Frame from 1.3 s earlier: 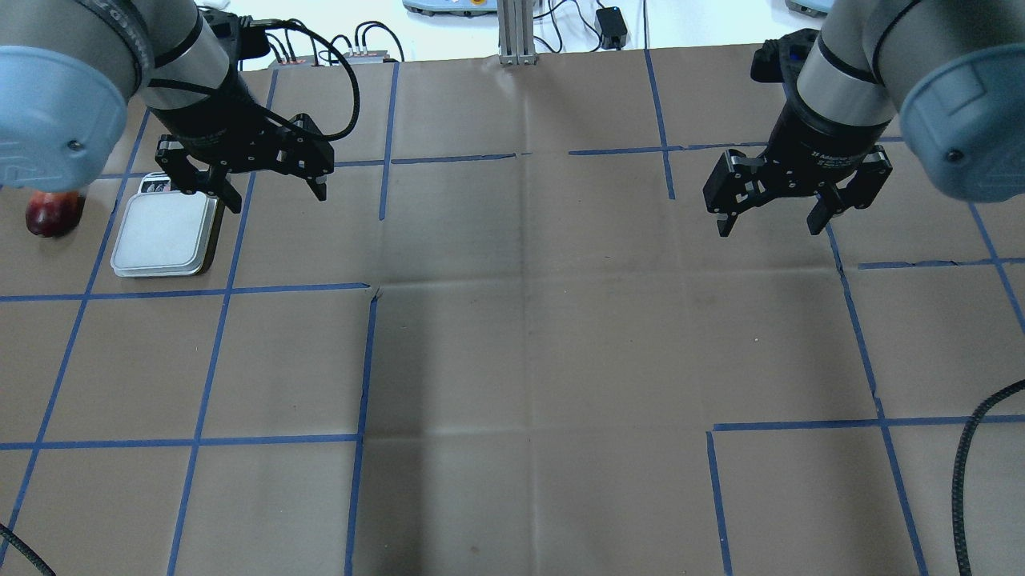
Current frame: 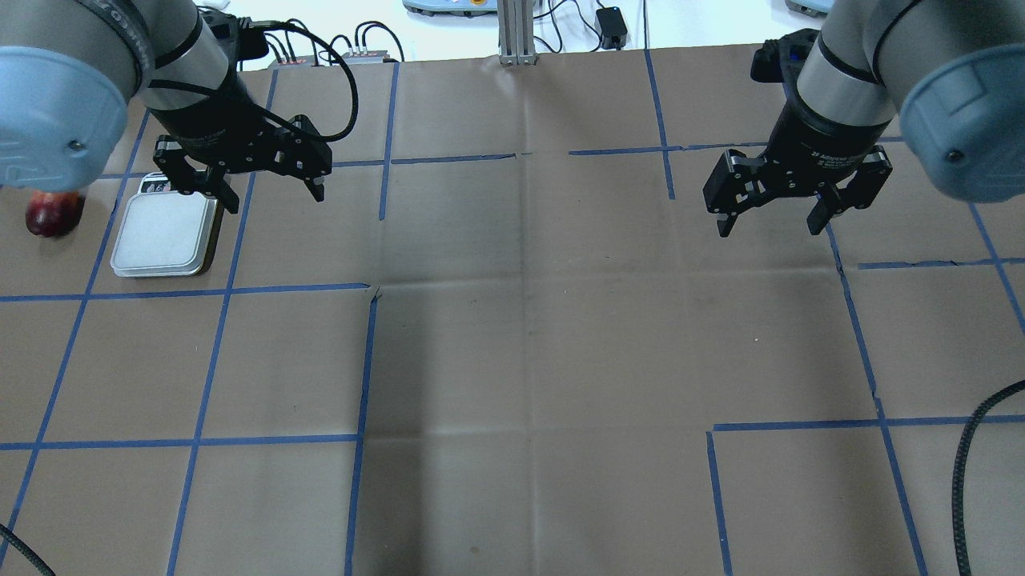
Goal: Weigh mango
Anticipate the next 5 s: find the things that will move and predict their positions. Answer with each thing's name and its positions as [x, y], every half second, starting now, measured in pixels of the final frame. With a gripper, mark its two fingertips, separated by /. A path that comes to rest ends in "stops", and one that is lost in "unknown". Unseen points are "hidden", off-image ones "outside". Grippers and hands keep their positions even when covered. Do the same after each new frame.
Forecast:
red and yellow mango: [54, 205] [54, 205] [54, 205] [54, 205] [54, 205] [54, 205] [52, 205] [43, 195] [74, 196] [125, 204] [148, 216]
robot's left gripper: [241, 207]/[318, 196] [227, 203]/[304, 191] [96, 220]/[167, 206] [10, 241]/[70, 222] outside/[48, 193] [19, 208]/[66, 204] [29, 213]/[72, 208] [24, 203]/[57, 197] [85, 209]/[118, 205] [124, 214]/[157, 212] [134, 218]/[171, 215]

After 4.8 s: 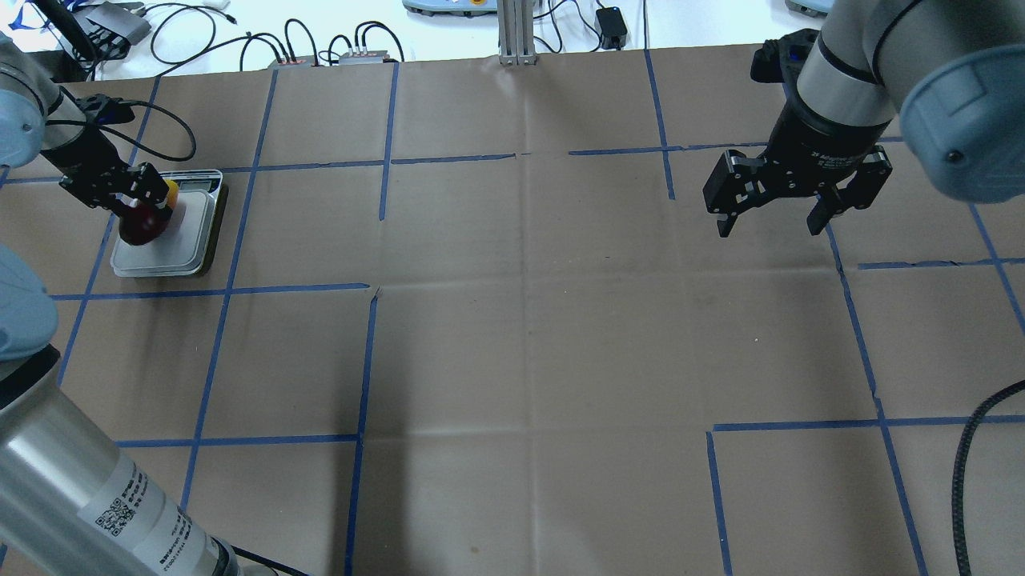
robot's left gripper: [133, 218]/[167, 215] [127, 208]/[177, 203] [138, 151]/[198, 148] [230, 157]/[300, 155] [277, 181]/[354, 172] [278, 186]/[354, 174] stops

